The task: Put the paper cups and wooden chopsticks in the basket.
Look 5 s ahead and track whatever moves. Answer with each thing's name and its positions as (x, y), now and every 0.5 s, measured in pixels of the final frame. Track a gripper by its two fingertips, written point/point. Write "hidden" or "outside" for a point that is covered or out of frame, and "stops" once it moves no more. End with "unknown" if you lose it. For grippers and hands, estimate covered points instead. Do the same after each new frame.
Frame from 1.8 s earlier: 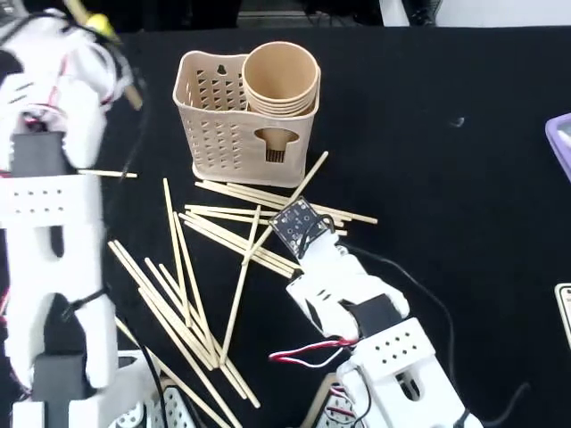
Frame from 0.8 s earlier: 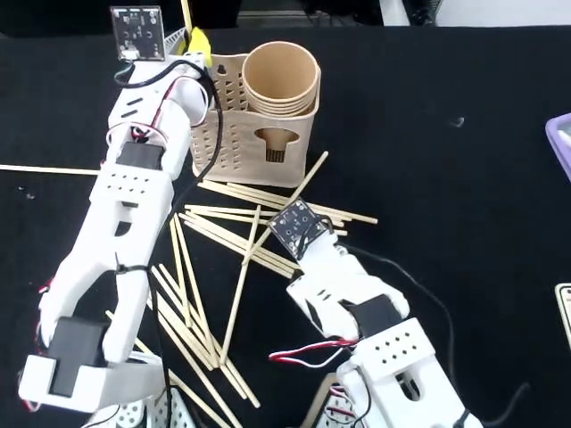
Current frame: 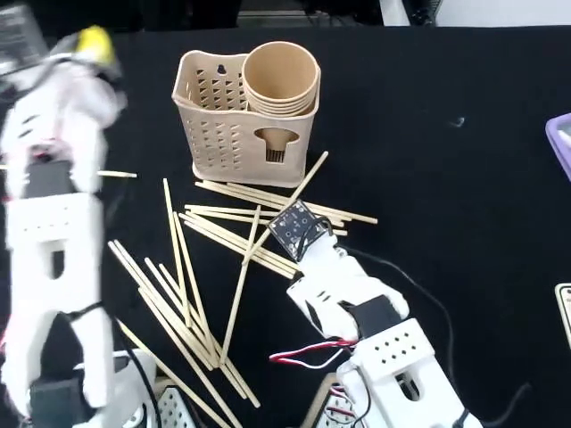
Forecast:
wooden chopstick: (62, 170) (62, 170) (62, 176) (61, 181) (61, 186) (58, 193) (37, 184) (26, 127) (87, 57) (149, 19) (153, 20)
left gripper: (95, 30)/(71, 37) (43, 162)/(27, 185) (44, 165)/(32, 190) (44, 168)/(36, 195) (47, 172)/(41, 199) (51, 184)/(44, 202) (35, 177)/(29, 185) (22, 119)/(16, 126) (85, 47)/(77, 53) (149, 5)/(140, 9) (154, 5)/(144, 10)

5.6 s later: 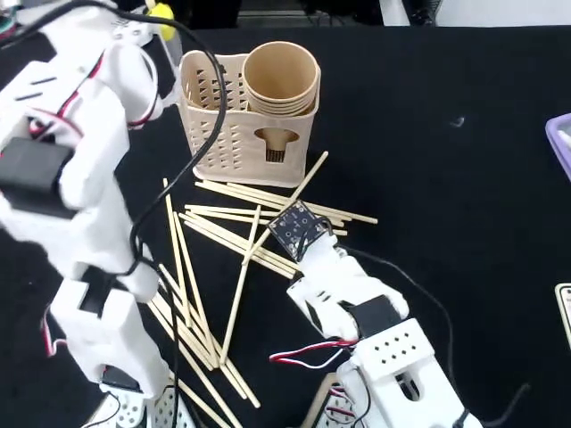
wooden chopstick: (159, 22) (133, 67) (173, 51) (188, 43) (197, 60) (207, 82) (211, 91) stops
wooden chopstick: (241, 284) (241, 284) (241, 284) (241, 284) (241, 284) (241, 284) (241, 284) (241, 284) (241, 284) (241, 284) (252, 279)
left gripper: (161, 5)/(148, 11) (132, 47)/(117, 52) (169, 26)/(156, 30) (183, 6)/(172, 9) (175, 33)/(159, 36) (165, 70)/(142, 75) (138, 124)/(117, 131) (100, 190)/(85, 198) (63, 256)/(53, 265) (55, 269)/(46, 278) (55, 269)/(46, 278)
right gripper: (296, 268)/(305, 262) (296, 268)/(305, 262) (296, 268)/(305, 262) (296, 268)/(305, 262) (297, 268)/(305, 262) (297, 268)/(306, 262) (272, 271)/(284, 260) (229, 274)/(246, 256) (187, 277)/(209, 252) (176, 277)/(199, 251) (180, 274)/(195, 260)

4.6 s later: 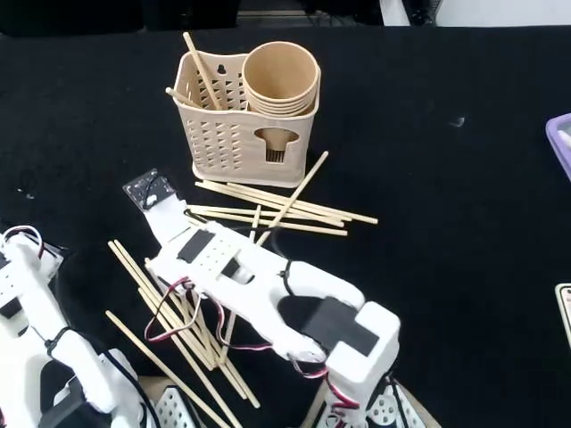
wooden chopstick: (176, 252) (173, 251) (177, 256) (176, 259) (177, 253) (188, 225) (186, 129) (232, 37) (227, 11) (218, 40) (208, 93)
wooden chopstick: (194, 290) (204, 287) (211, 295) (211, 293) (212, 288) (220, 261) (201, 160) (234, 58) (228, 31) (221, 58) (206, 96)
wooden chopstick: (241, 284) (254, 278) (255, 284) stops
left gripper: (55, 269)/(46, 278) (55, 269)/(46, 278) (55, 269)/(46, 278) (55, 269)/(46, 278) (55, 269)/(46, 278) (55, 269)/(46, 278) (77, 273)/(68, 282) (96, 271)/(87, 280) stops
right gripper: (175, 276)/(198, 251) (181, 273)/(194, 262) (185, 274)/(198, 261) (179, 276)/(200, 259) (181, 267)/(193, 258) (194, 243)/(205, 234) (204, 171)/(219, 164) (221, 24)/(242, 17) (216, 0)/(235, 0) (209, 24)/(226, 19) (211, 43)/(257, 27)

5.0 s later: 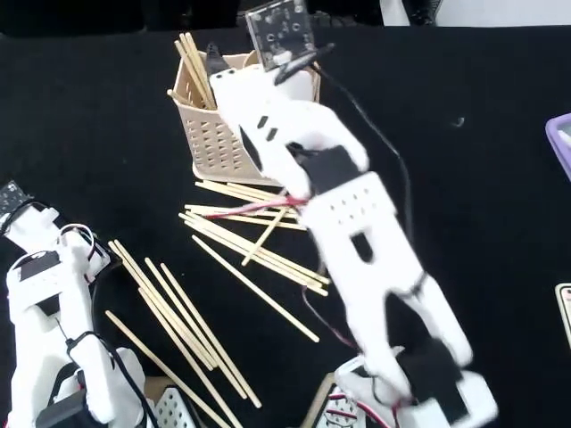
wooden chopstick: (195, 328) (195, 328) (195, 328) (194, 328) (206, 303) (218, 277) (214, 207) (205, 37) (216, 9) (214, 66) (213, 89)
wooden chopstick: (210, 335) (210, 335) (210, 335) (208, 336) (220, 313) (232, 290) (224, 221) (209, 49) (219, 20) (221, 66) (233, 99)
right gripper: (211, 43)/(257, 27) (203, 174)/(238, 155) (196, 305)/(218, 284) (185, 319)/(197, 309) (193, 292)/(205, 283) (202, 265)/(212, 257) (195, 189)/(207, 183) (194, 18)/(212, 14) (205, 0)/(223, 0) (206, 19)/(237, 10) (222, 87)/(257, 73)

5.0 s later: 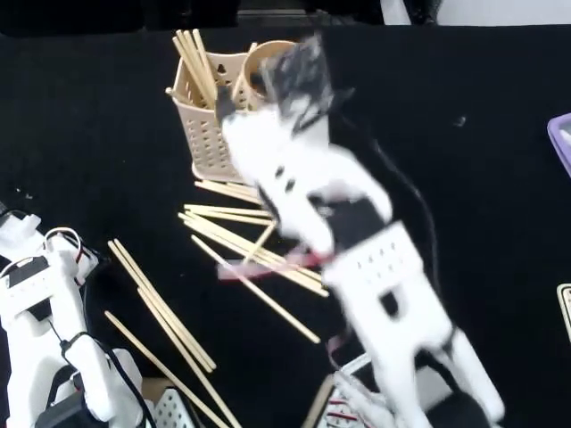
wooden chopstick: (161, 306) (161, 306) (161, 306) (161, 306) (161, 306) (164, 305) (171, 304) (204, 292) (203, 286) (200, 285) (206, 218)
wooden chopstick: (165, 303) (165, 303) (165, 303) (165, 303) (165, 303) (168, 302) (176, 300) (211, 290) (213, 284) (210, 284) (216, 222)
left gripper: (86, 273)/(77, 282) (84, 274)/(75, 283) (70, 278)/(61, 287) stops
right gripper: (222, 87)/(257, 73) (186, 328)/(209, 298) (174, 352)/(191, 321) (173, 337)/(195, 310) (172, 327)/(195, 305) (173, 324)/(188, 305) (182, 317)/(191, 306) (205, 298)/(215, 286) (202, 292)/(212, 278) (202, 292)/(211, 280) (208, 230)/(219, 220)

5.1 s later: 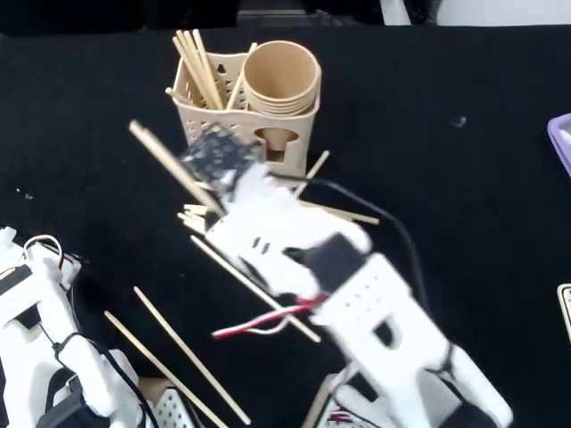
wooden chopstick: (208, 202) (205, 67) (206, 38) (211, 72) (217, 88) stops
wooden chopstick: (218, 206) (210, 73) (210, 44) (222, 88) (240, 120) stops
wooden chopstick: (192, 355) (192, 355) (192, 355) (192, 355) (192, 355) (192, 355) (192, 355) (192, 355) (192, 354) (195, 346) (197, 336)
wooden chopstick: (170, 373) (170, 373) (170, 373) (170, 373) (170, 373) (170, 373) (170, 373) (170, 373) (172, 369) (186, 350) (193, 337)
left gripper: (70, 278)/(61, 287) (69, 278)/(60, 287) (70, 278)/(61, 287) (71, 278)/(62, 287) (74, 277)/(65, 286) (66, 279)/(57, 288) (61, 281)/(52, 290) (56, 283)/(47, 292) (37, 293)/(28, 302) stops
right gripper: (210, 214)/(221, 204) (196, 55)/(212, 50) (196, 27)/(212, 22) (210, 79)/(229, 72) (218, 228)/(237, 210) (208, 375)/(221, 348) (200, 399)/(211, 368) (189, 398)/(201, 365) (182, 382)/(197, 354) (191, 359)/(201, 347) (198, 346)/(206, 338)

